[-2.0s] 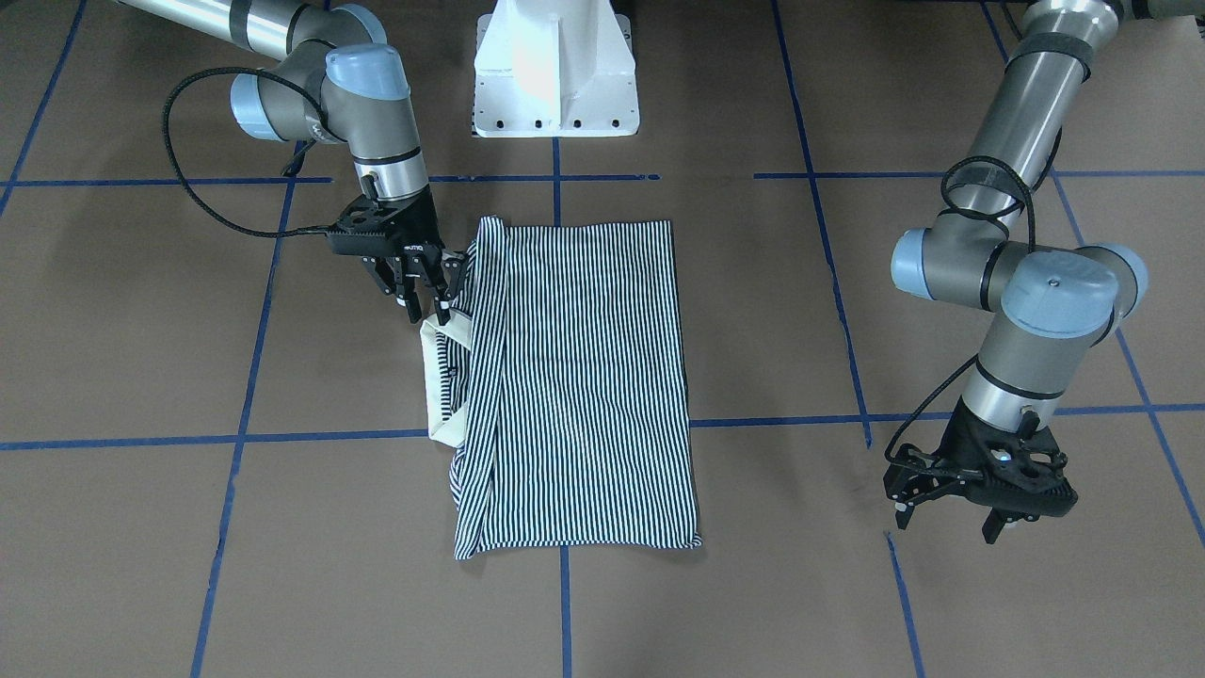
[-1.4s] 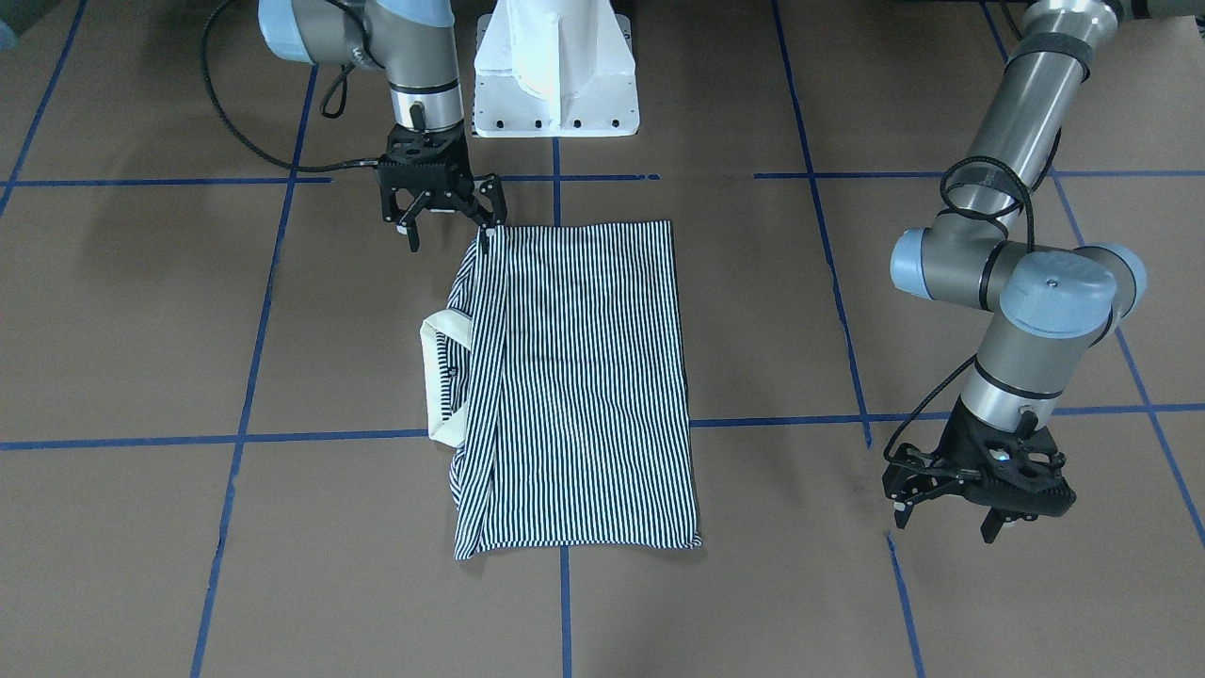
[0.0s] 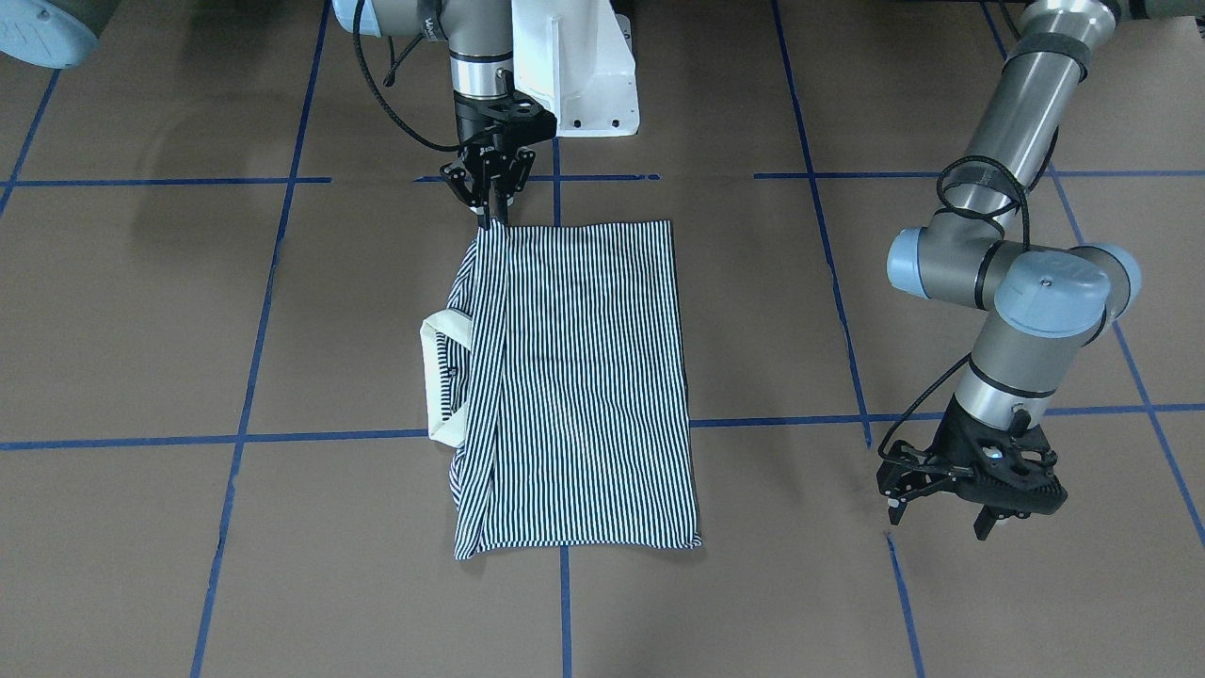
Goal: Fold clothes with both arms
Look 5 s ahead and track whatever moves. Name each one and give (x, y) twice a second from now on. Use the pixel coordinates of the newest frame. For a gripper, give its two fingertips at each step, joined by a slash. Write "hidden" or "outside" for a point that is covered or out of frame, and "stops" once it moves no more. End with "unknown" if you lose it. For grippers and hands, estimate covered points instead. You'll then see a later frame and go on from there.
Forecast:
robot's right gripper: (504, 225)/(488, 230) (510, 226)/(494, 232) (507, 229)/(494, 233) (496, 235)/(496, 235) (449, 242)/(449, 242) (424, 237)/(422, 237) (450, 230)/(408, 235) (485, 247)/(425, 255) (471, 264)/(450, 267) (475, 271)/(454, 274) (468, 271)/(468, 271)

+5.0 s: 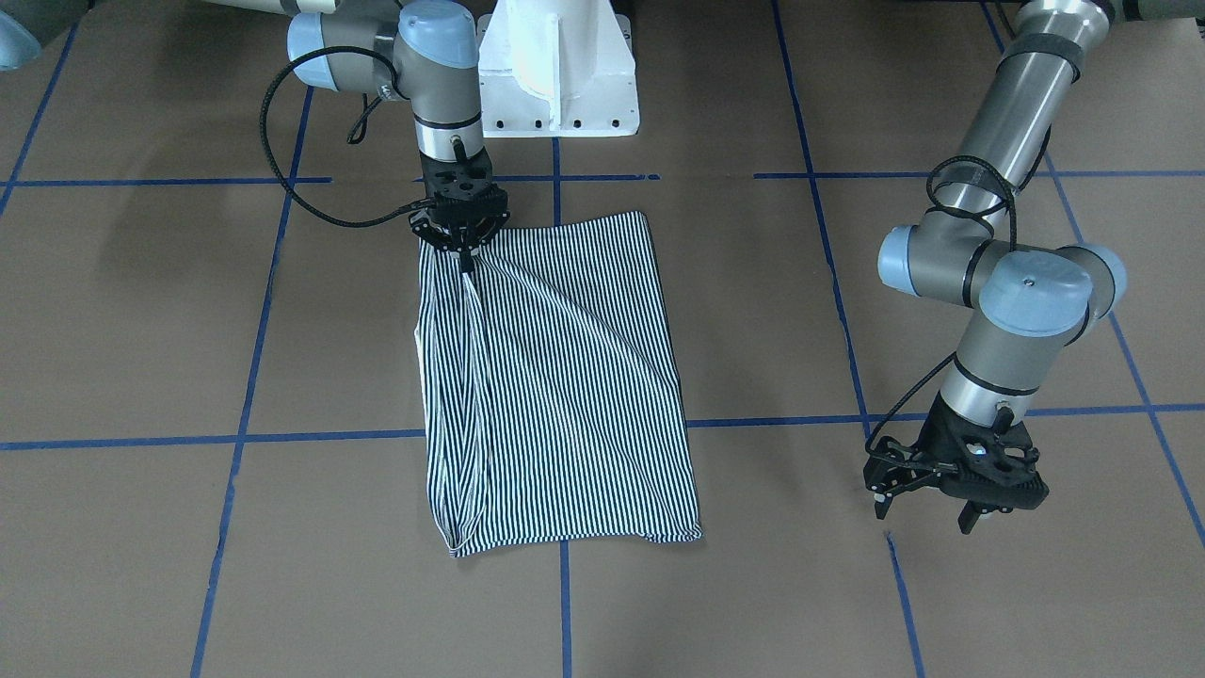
robot's left gripper: (958, 529)/(881, 515) (957, 529)/(880, 514) (957, 529)/(880, 514) (943, 522)/(866, 506) (851, 443)/(784, 430) (709, 284)/(652, 275) (654, 224)/(608, 226) (642, 221)/(612, 225) (644, 221)/(614, 226) (643, 221)/(614, 226) (633, 224)/(621, 226)
robot's right gripper: (468, 271)/(468, 271) (445, 267)/(445, 267) (413, 269)/(413, 269) (442, 267)/(399, 273) (442, 254)/(380, 270) stops

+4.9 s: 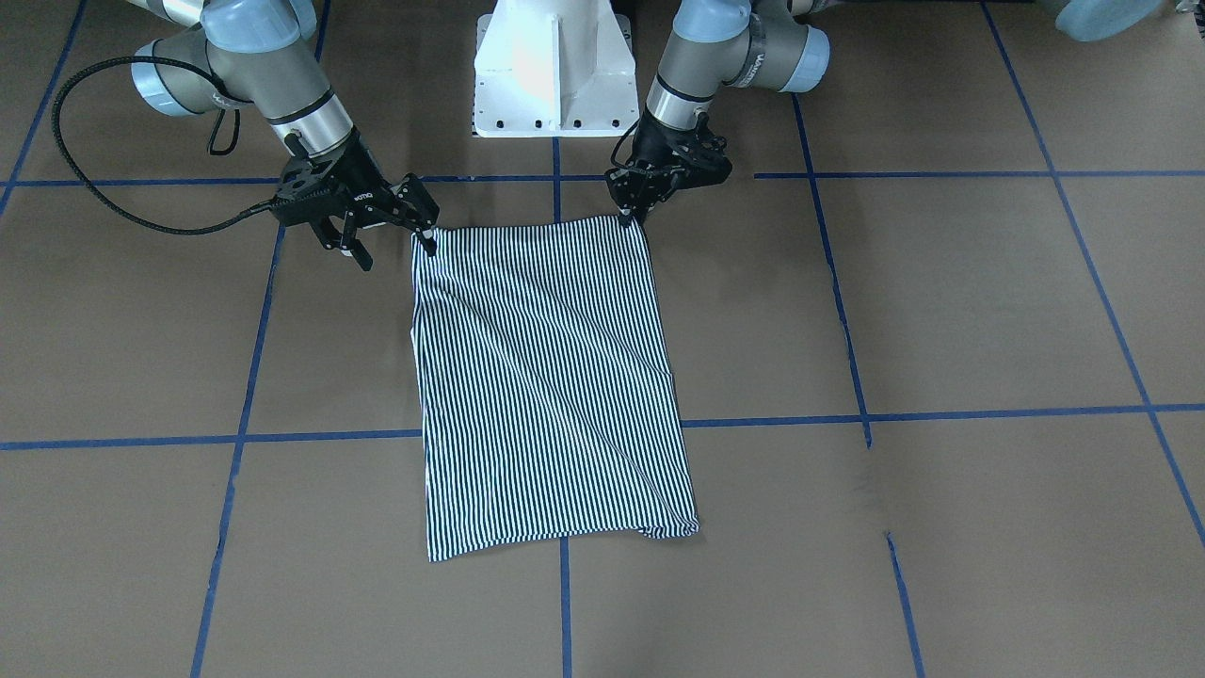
black-and-white striped shirt: (546, 384) (546, 384) (546, 384) (546, 384) (546, 384) (546, 384) (546, 384) (546, 383) (556, 330) (561, 267) (566, 290)
robot's left gripper: (636, 224)/(618, 226) (627, 224)/(626, 225) (627, 224)/(625, 224) (625, 223)/(624, 223) (624, 222)/(623, 222) (624, 222)/(622, 222) (624, 221)/(622, 221) (622, 218)/(621, 219) (618, 149)/(617, 149) (631, 76)/(629, 76) (651, 135)/(649, 135)
robot's right gripper: (434, 256)/(375, 269) (440, 259)/(384, 266) (488, 252)/(446, 243) (480, 245)/(443, 231) (478, 249)/(441, 234) (476, 249)/(442, 235) (472, 249)/(448, 240) (470, 245)/(469, 244) (472, 202)/(471, 201) (463, 143)/(462, 142) (507, 212)/(506, 212)

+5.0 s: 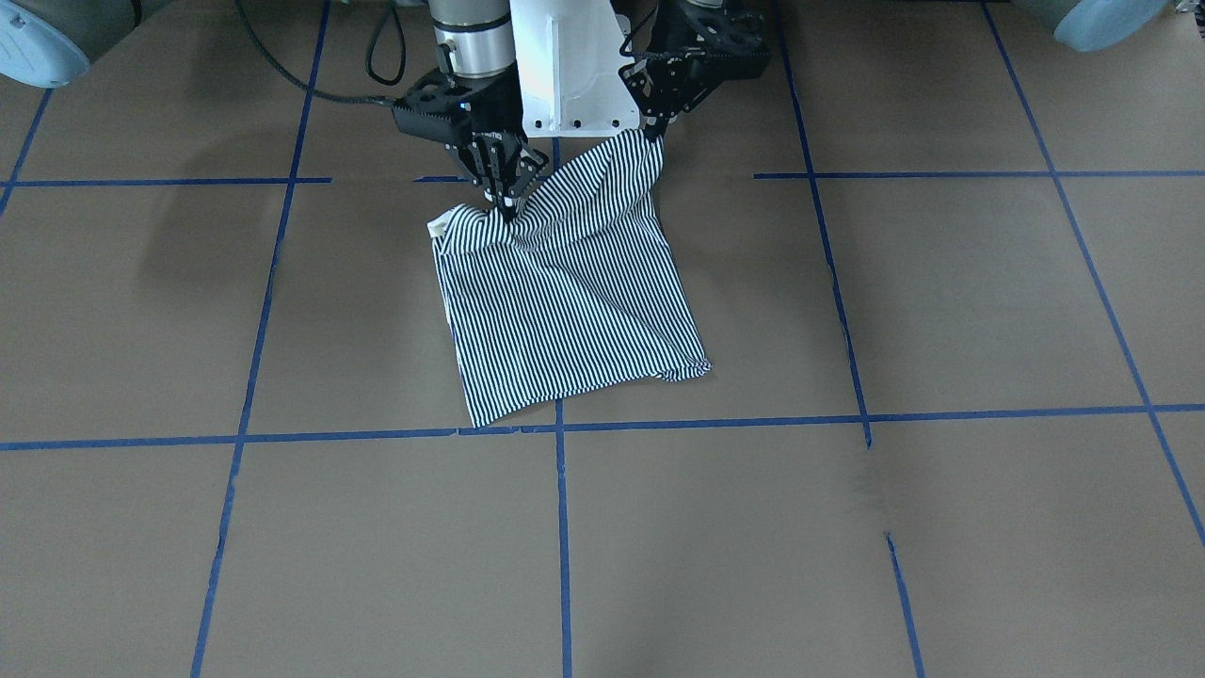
black-and-white striped shirt: (567, 292) (571, 312) (572, 321) stops
robot's left gripper: (652, 139)/(650, 139) (673, 214)/(671, 214) (686, 279)/(685, 279) (692, 312)/(690, 313) (710, 312)/(679, 316) (748, 313)/(681, 314) stops
robot's right gripper: (509, 220)/(507, 220) (518, 314)/(516, 313) (518, 337)/(516, 337) (514, 342)/(512, 342) (537, 342)/(507, 333) (566, 323)/(501, 311) (550, 292)/(482, 288) (543, 276)/(479, 274) (544, 290)/(480, 289) (549, 320)/(485, 317) (552, 371)/(486, 367)

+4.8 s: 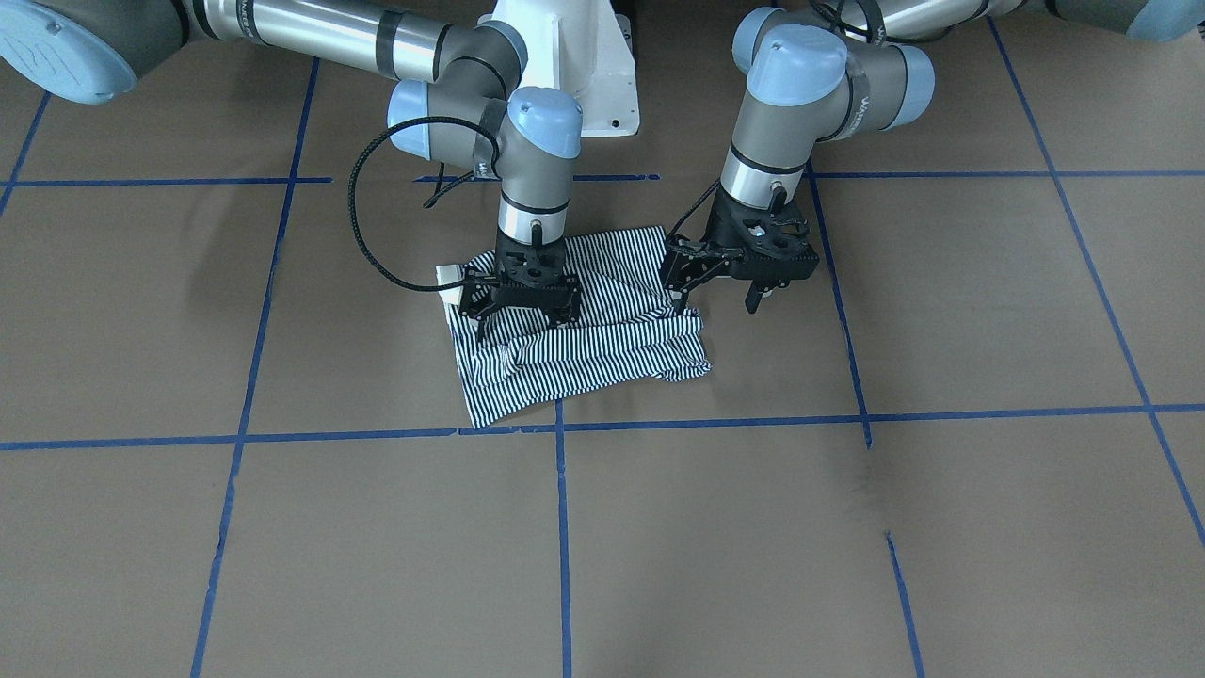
robot's left gripper: (746, 311)/(679, 311) (746, 311)/(679, 311) (735, 305)/(671, 307) (705, 286)/(645, 290) (718, 308)/(658, 315) (764, 382)/(701, 391) (805, 413)/(736, 414) stops
robot's right gripper: (549, 342)/(485, 339) (555, 406)/(487, 399) (544, 440)/(469, 432) (535, 437)/(459, 431) (528, 435)/(452, 429) (520, 432)/(445, 426) (543, 400)/(470, 395) (536, 388)/(478, 383) (527, 390)/(479, 386) (521, 388)/(483, 384) (502, 392)/(499, 392)

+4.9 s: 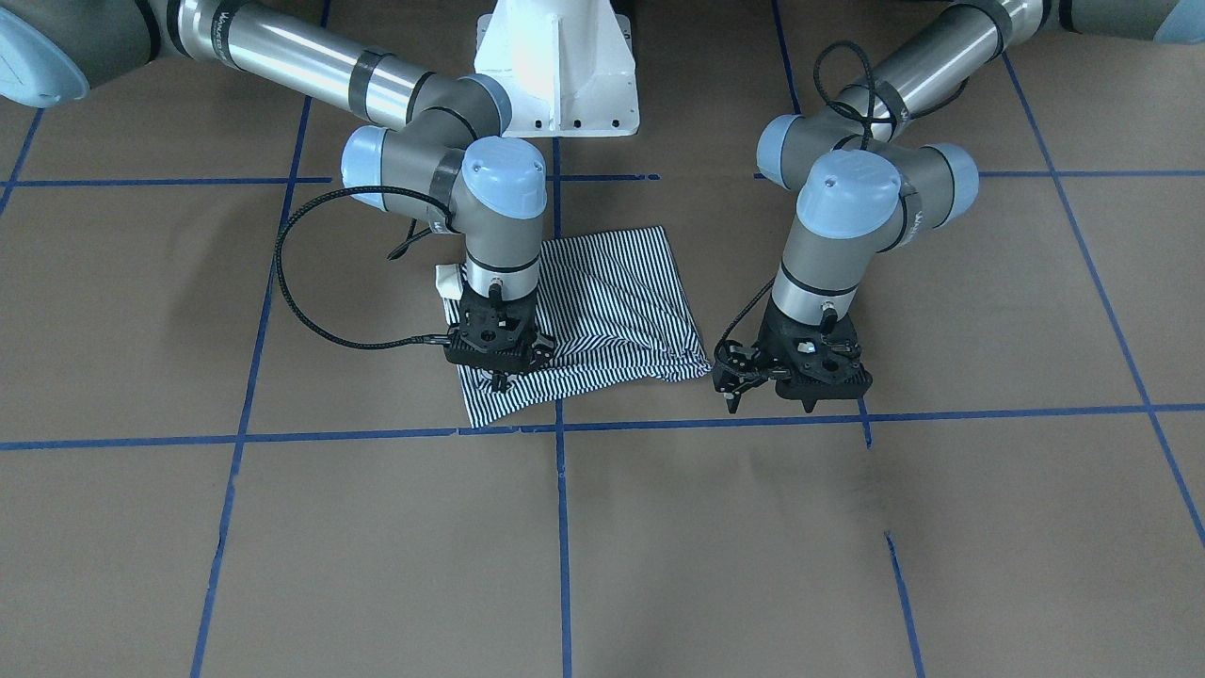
black-and-white striped shirt: (572, 322) (552, 342) (532, 362) stops
robot's left gripper: (802, 409)/(733, 409) (800, 407)/(731, 407) (799, 406)/(730, 407) (796, 404)/(727, 404) (790, 381)/(720, 378) (864, 318)/(788, 307) (1129, 281)/(1034, 263) outside/(1174, 249) outside/(1184, 242) outside outside
robot's right gripper: (505, 390)/(498, 390) (484, 410)/(482, 410) (448, 440)/(447, 439) (463, 447)/(431, 440) (458, 439)/(380, 436) (290, 397)/(202, 410) (18, 349)/outside outside outside outside outside

